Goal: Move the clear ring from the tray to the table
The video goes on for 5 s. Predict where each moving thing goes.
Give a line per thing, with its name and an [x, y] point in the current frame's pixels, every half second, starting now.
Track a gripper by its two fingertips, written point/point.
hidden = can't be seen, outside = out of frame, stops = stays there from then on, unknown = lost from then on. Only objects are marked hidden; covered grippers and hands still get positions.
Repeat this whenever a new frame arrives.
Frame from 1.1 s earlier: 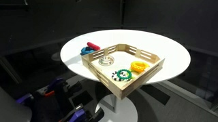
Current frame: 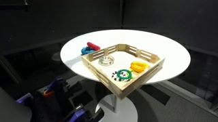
gripper: outside outside [118, 21]/[102, 19] [121, 26]/[105, 23] [120, 33]/[105, 30] [120, 53]/[106, 47] [119, 64]/[106, 57] [119, 66]/[106, 59] [119, 66]/[106, 59] [118, 66]/[106, 59] [120, 67]/[107, 60]

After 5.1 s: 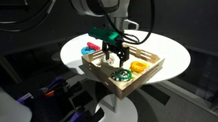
clear ring: [107, 60] [109, 60] [111, 59] [108, 53] [104, 45] [96, 44] [91, 44] [90, 45] stops
gripper: [120, 67]/[108, 60] [120, 67]/[111, 62] [118, 64]/[114, 62] [115, 57]/[112, 56] [112, 49]/[108, 48] [104, 45]/[101, 44] [97, 46]/[94, 45] [99, 48]/[91, 45] [101, 48]/[90, 44] [104, 46]/[92, 42] [109, 43]/[97, 40]

